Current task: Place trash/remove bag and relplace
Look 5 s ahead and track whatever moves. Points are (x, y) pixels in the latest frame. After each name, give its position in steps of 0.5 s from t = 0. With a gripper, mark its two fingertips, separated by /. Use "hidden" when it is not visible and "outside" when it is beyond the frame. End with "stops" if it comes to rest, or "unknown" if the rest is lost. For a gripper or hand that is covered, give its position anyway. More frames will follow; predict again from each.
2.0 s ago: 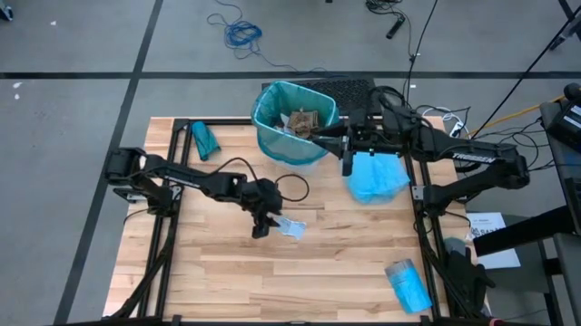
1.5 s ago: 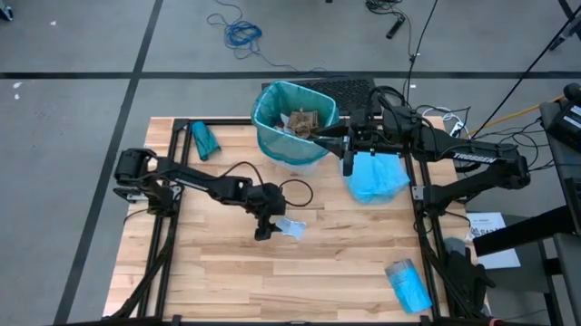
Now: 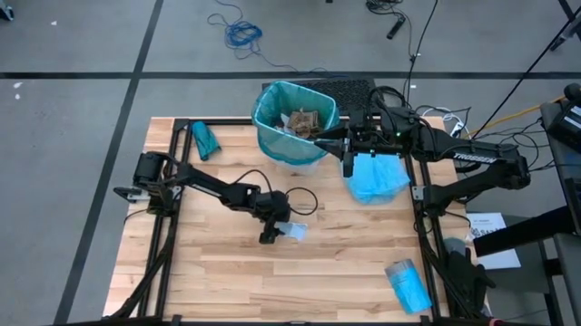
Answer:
light blue face mask: (291, 230) (293, 233) (291, 229) (290, 224) (290, 220) stops
robot's left gripper: (283, 224)/(280, 239) (283, 234)/(283, 234) (283, 223)/(283, 223) (289, 214)/(289, 214) (288, 210)/(288, 210) (282, 223)/(282, 223) (280, 229)/(280, 229) (276, 225)/(276, 225) (276, 221)/(276, 221) (274, 221)/(274, 221) (271, 220)/(271, 220)
robot's right gripper: (314, 141)/(316, 135) (314, 142)/(316, 136) (316, 147)/(318, 141) (316, 164)/(317, 158) (317, 194)/(319, 188) (311, 217)/(313, 213) (315, 217)/(317, 213) (302, 219)/(304, 214) (299, 224)/(302, 216) (295, 220)/(298, 212) (300, 218)/(305, 212)

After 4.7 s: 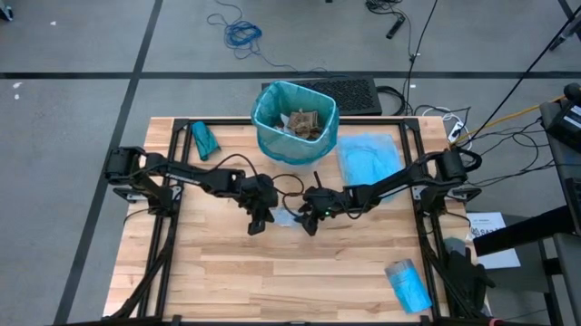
light blue face mask: (287, 217) (288, 218) (289, 218) (290, 218) (291, 219) (293, 220) (292, 222) (287, 229) (287, 228) (292, 230) (299, 232)
robot's left gripper: (273, 221)/(273, 222) (272, 213)/(272, 213) (272, 217)/(272, 217) (274, 220)/(274, 220) (279, 222)/(279, 222) (281, 223)/(281, 223) (287, 221)/(287, 221) (284, 220)/(284, 220) (266, 226)/(266, 226) (273, 231)/(273, 231) (285, 220)/(285, 220)
robot's right gripper: (294, 218)/(298, 211) (299, 215)/(305, 210) (302, 215)/(308, 211) (302, 217)/(309, 212) (302, 218)/(309, 214) (306, 219)/(313, 215) (301, 223)/(307, 220) (300, 222)/(306, 219) (299, 223)/(305, 219) (299, 224)/(305, 221) (301, 230)/(306, 226)

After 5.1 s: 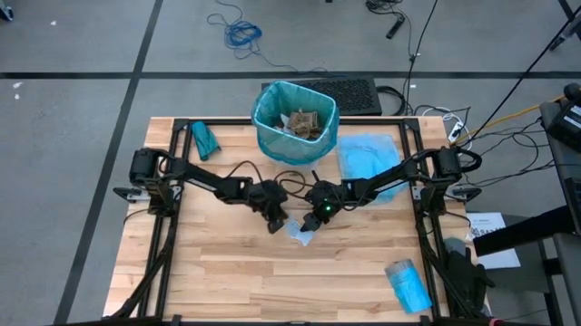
light blue face mask: (300, 232) (300, 232) (299, 233) (297, 226) (296, 220) (294, 214) (295, 214) (295, 214) (296, 213) (297, 213) (300, 222)
robot's left gripper: (287, 218)/(287, 218) (285, 230)/(285, 230) (290, 243)/(290, 243) (295, 245)/(295, 245) (295, 246)/(295, 246) (293, 241)/(293, 241) (293, 231)/(293, 231) (293, 225)/(293, 225) (292, 220)/(292, 220) (286, 199)/(286, 199) (292, 213)/(292, 213)
robot's right gripper: (300, 230)/(305, 227) (300, 230)/(305, 226) (303, 233)/(307, 229) (303, 229)/(308, 224) (297, 214)/(302, 210) (297, 208)/(302, 203) (297, 212)/(301, 208) (295, 221)/(298, 217) (292, 207)/(295, 204) (294, 222)/(297, 220) (300, 235)/(303, 232)

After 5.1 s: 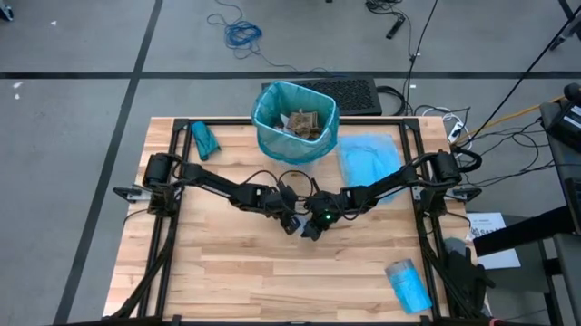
robot's left gripper: (294, 216)/(294, 216) (293, 217)/(293, 217) (298, 224)/(298, 224) (308, 225)/(308, 225) (311, 229)/(311, 229) (312, 230)/(312, 230) (310, 231)/(310, 231) (309, 230)/(309, 230) (311, 226)/(311, 226) (309, 220)/(309, 220) (305, 209)/(305, 209)
robot's right gripper: (302, 235)/(305, 232) (313, 237)/(317, 234) (314, 237)/(318, 233) (304, 226)/(307, 224) (304, 226)/(307, 224) (305, 229)/(307, 226) (305, 230)/(308, 225) (304, 232)/(307, 224) (302, 233)/(303, 227) stops

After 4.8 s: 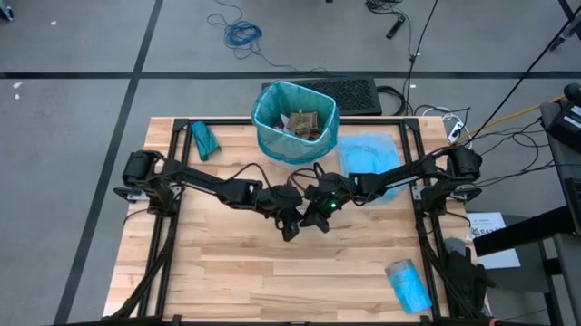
light blue face mask: (300, 215) (297, 220) (295, 225) (293, 190) (291, 154) (290, 118) (291, 126) (305, 133) stops
robot's left gripper: (305, 214)/(305, 214) (309, 198)/(309, 198) (308, 192)/(308, 192) (275, 203)/(275, 203) (269, 202)/(269, 202) (261, 198)/(261, 198) (262, 197)/(262, 197) (263, 190)/(263, 190) (270, 167)/(270, 167) (266, 139)/(266, 139) (255, 105)/(255, 105)
robot's right gripper: (299, 228)/(299, 228) (300, 233)/(300, 233) (300, 231)/(300, 231) (302, 206)/(302, 206) (291, 124)/(291, 124) (292, 118)/(293, 118) (292, 120)/(294, 116) (307, 121)/(309, 118) (329, 134)/(332, 130) (326, 137)/(329, 133) (334, 127)/(337, 125)

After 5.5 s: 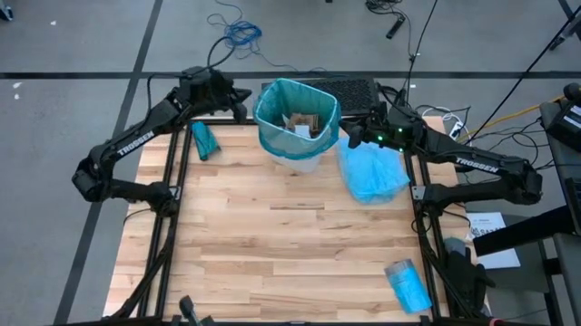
light blue face mask: (302, 132) (302, 132) (303, 132) (307, 146) (306, 160) stops
trash bin with teal liner: (297, 122) (297, 122) (299, 123) (299, 139) (298, 152) stops
robot's left gripper: (250, 92)/(250, 92) (257, 97)/(257, 97) (267, 100)/(267, 100) (271, 129)/(271, 129) (259, 135)/(259, 135) (244, 146)/(244, 146) (245, 150)/(245, 150) (242, 150)/(242, 150) (245, 157)/(245, 157) (253, 156)/(253, 156) (258, 158)/(258, 156)
robot's right gripper: (338, 121)/(341, 120) (341, 115)/(346, 115) (338, 118)/(342, 118) (328, 128)/(332, 127) (338, 132)/(342, 131) (350, 146)/(353, 146) (353, 151)/(352, 152) (358, 150)/(357, 151) (349, 155)/(348, 157) stops

